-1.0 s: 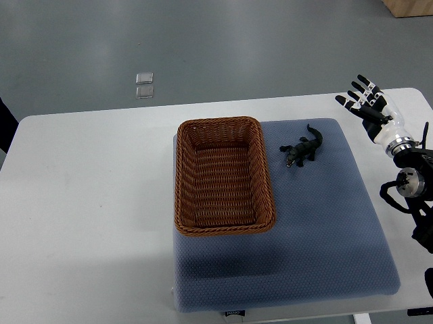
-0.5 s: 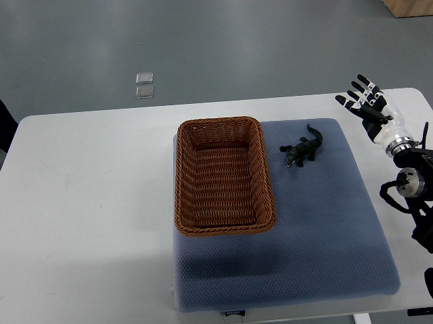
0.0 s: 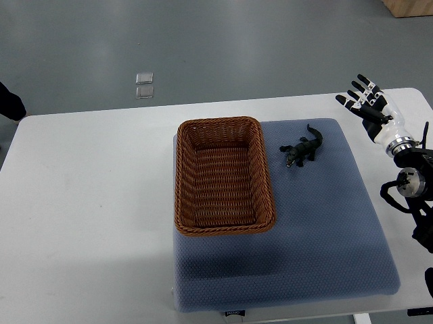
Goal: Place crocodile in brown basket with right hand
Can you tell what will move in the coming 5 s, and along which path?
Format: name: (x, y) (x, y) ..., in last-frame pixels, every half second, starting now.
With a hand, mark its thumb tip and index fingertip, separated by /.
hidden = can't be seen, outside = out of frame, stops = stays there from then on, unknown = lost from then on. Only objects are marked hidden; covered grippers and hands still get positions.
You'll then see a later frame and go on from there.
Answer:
white and black robot hand: (336, 97)/(359, 76) (342, 95)/(365, 73) (343, 93)/(366, 71) (336, 99)/(353, 71) (324, 135)/(314, 91) (318, 156)/(295, 113) (317, 168)/(289, 129) (315, 168)/(286, 130) (314, 166)/(285, 130) (314, 163)/(282, 131) (313, 164)/(283, 139)

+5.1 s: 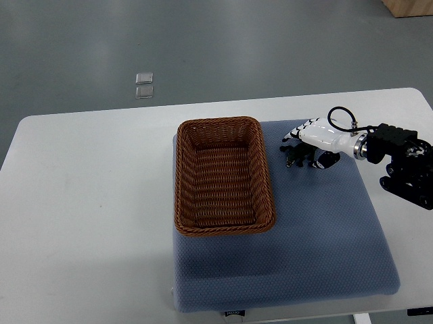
dark toy crocodile: (302, 148) (303, 147) (305, 137) (306, 125) (252, 124) (220, 153) (218, 175) (216, 186) stops
white and black robot hand: (313, 164)/(283, 140) (313, 162)/(290, 143) (313, 152)/(294, 132) (312, 140)/(298, 118) (262, 138)/(241, 114) (233, 166)/(204, 148) (234, 178)/(198, 156) (245, 148)/(212, 109) (275, 102)/(268, 53) (308, 90)/(319, 52) (317, 92)/(332, 63)

